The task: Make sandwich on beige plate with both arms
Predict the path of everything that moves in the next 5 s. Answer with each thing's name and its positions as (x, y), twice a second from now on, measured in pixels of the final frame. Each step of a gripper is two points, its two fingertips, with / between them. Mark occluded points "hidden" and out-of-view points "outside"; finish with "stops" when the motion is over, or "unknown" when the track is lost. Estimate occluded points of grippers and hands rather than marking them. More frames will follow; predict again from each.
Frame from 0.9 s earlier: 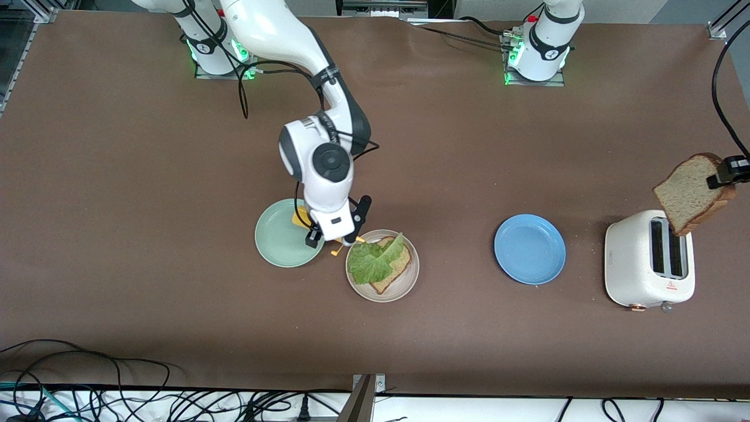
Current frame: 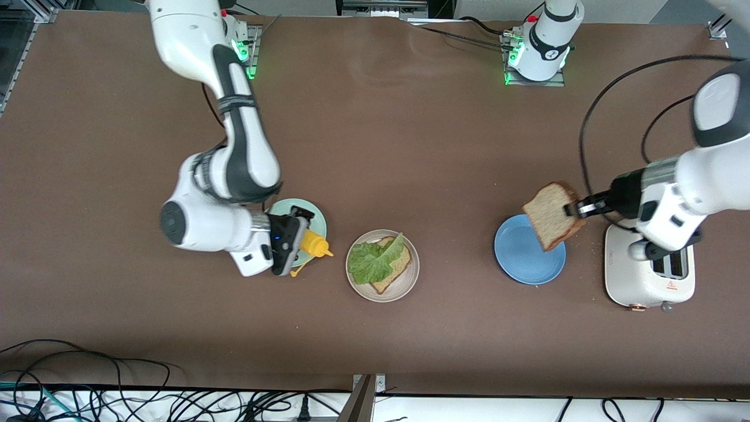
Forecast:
slice of bread: (553, 216) (469, 251) (406, 273) (379, 272) (377, 270) (375, 269) (381, 266) (388, 264) stops
yellow mustard bottle: (309, 241) (266, 236) (234, 222) (217, 214) stops
robot's left gripper: (567, 209)/(570, 208) (478, 245)/(480, 244) (414, 267)/(416, 265) (388, 266)/(390, 265) (379, 262)/(381, 260) (381, 261)/(383, 259) (384, 259)/(396, 246) (394, 257)/(414, 237) (418, 260)/(439, 238) (501, 266)/(527, 243) (590, 231)/(630, 219)
robot's right gripper: (310, 236)/(311, 234) (276, 229)/(276, 227) (249, 218)/(249, 215) (241, 210)/(240, 208) (244, 211)/(243, 209) (246, 214)/(243, 203) (221, 224)/(215, 194) (188, 220)/(182, 189) (168, 226)/(161, 194) (167, 234)/(163, 204) (180, 240)/(183, 213)

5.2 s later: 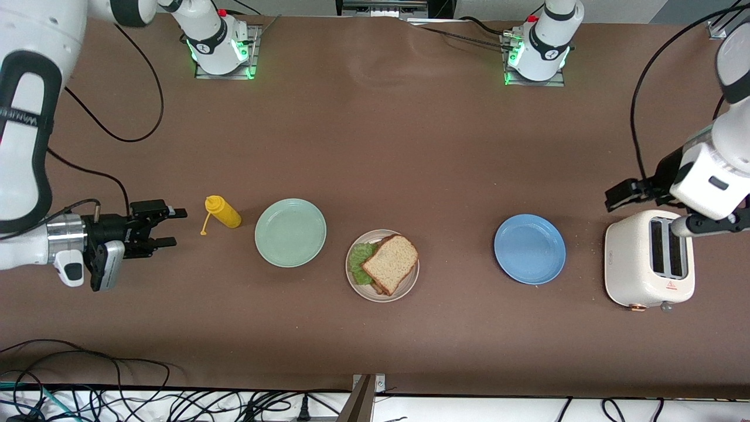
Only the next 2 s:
robot's left gripper: (609, 206)/(654, 200) (625, 192)/(670, 189) (630, 204)/(673, 203) (635, 205)/(680, 204) (641, 205)/(687, 205)
robot's right gripper: (176, 239)/(186, 213) (141, 206)/(172, 187) (94, 165)/(136, 159) (70, 153)/(113, 150) (65, 146)/(109, 144)

